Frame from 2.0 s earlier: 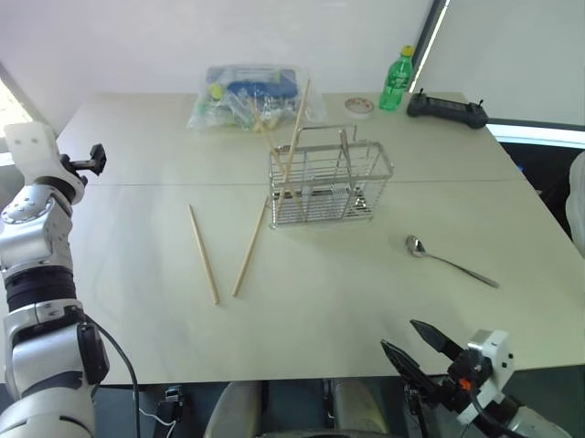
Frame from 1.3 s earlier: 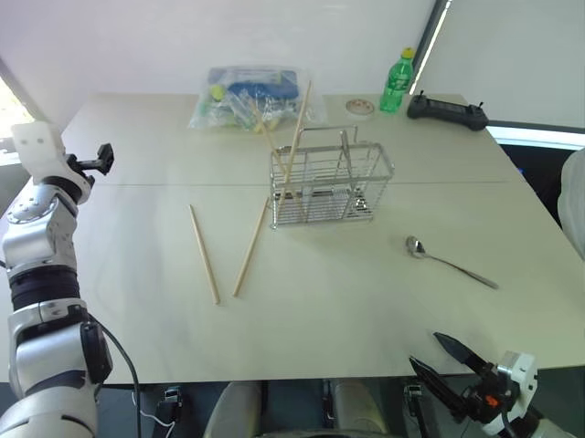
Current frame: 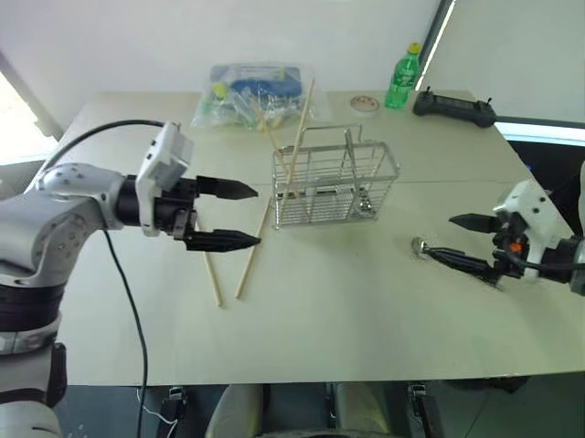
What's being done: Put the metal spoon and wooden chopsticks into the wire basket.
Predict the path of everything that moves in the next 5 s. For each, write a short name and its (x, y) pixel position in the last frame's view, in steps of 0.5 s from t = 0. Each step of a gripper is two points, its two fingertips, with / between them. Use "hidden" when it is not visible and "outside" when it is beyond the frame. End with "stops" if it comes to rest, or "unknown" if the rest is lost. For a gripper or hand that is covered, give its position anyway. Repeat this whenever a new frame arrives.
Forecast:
metal spoon: (452, 261) (452, 261) (452, 261) (447, 260) (435, 271) (400, 187) (363, 80) (364, 108) (362, 136) (361, 164) (368, 164)
left gripper: (259, 193)/(261, 240) (276, 209)/(277, 256) (288, 219)/(288, 266) (285, 224)/(283, 272) (283, 208)/(283, 255) (281, 189)/(285, 235) (280, 170)/(288, 214) (251, 145)/(268, 181) (221, 121)/(247, 149) (191, 98)/(226, 118) (174, 158)/(216, 167)
right gripper: (449, 220)/(423, 251) (450, 234)/(430, 261) (453, 241)/(435, 266) (441, 255)/(438, 260) (429, 268)/(427, 273) (397, 186)/(394, 191) (363, 83)/(358, 88) (384, 109)/(371, 126) (406, 137)/(385, 168) (429, 164)/(399, 211) (414, 183)/(385, 227)

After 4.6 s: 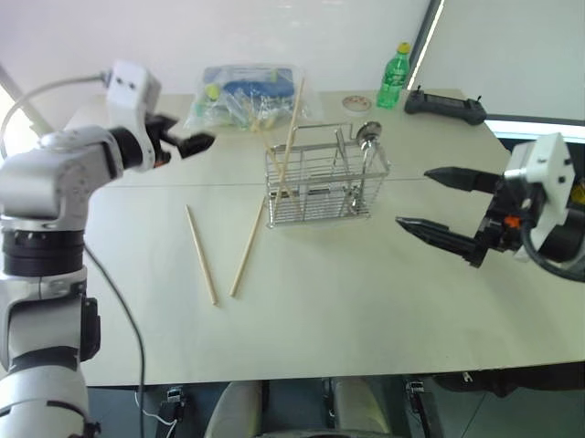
wooden chopstick: (204, 255) (204, 255) (204, 255) (203, 255) (201, 253) (219, 134) (273, 62) (301, 103) (299, 153) stops
wooden chopstick: (293, 149) (293, 149) (293, 149) (293, 149) (293, 149) (293, 149) (293, 149) (300, 152) (309, 157) stops
left gripper: (178, 120)/(215, 138) (173, 167)/(216, 175) (170, 205)/(218, 205) (176, 207)/(215, 207) (187, 210)/(195, 210) outside outside outside (304, 62)/(336, 81) outside (189, 164)/(235, 170)
right gripper: (423, 173)/(395, 219) (412, 186)/(383, 229) (405, 195)/(375, 236) (414, 192)/(382, 232) (415, 194)/(384, 235) (414, 198)/(383, 238) (418, 199)/(385, 236) (425, 194)/(388, 230) (430, 186)/(392, 222) (424, 187)/(388, 222) (417, 191)/(381, 224)

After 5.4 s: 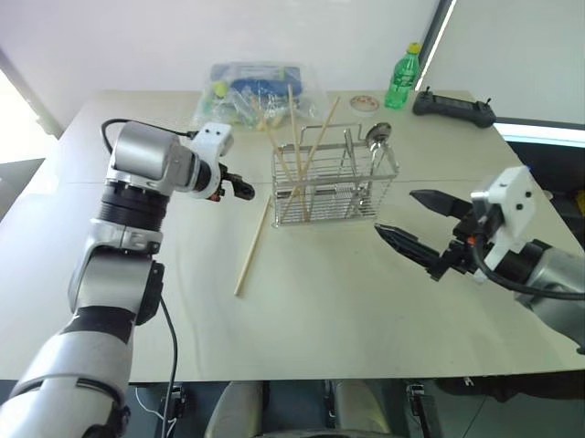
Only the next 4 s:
wooden chopstick: (251, 246) (251, 246) (251, 246) (239, 244) (233, 243) (226, 199) (216, 126) (266, 47) (294, 99)
left gripper: (208, 183)/(253, 194) (222, 193)/(265, 205) (234, 200)/(275, 212) (246, 204)/(253, 207) (246, 204)/(252, 207) (229, 156)/(235, 159) (202, 75)/(208, 78) outside (300, 34)/(305, 35)
right gripper: (409, 193)/(374, 224) (412, 189)/(378, 220) (422, 193)/(383, 221) (429, 193)/(388, 218) (430, 185)/(390, 210) (428, 179)/(389, 207) (422, 181)/(385, 210) (424, 182)/(387, 208) (433, 184)/(393, 206)

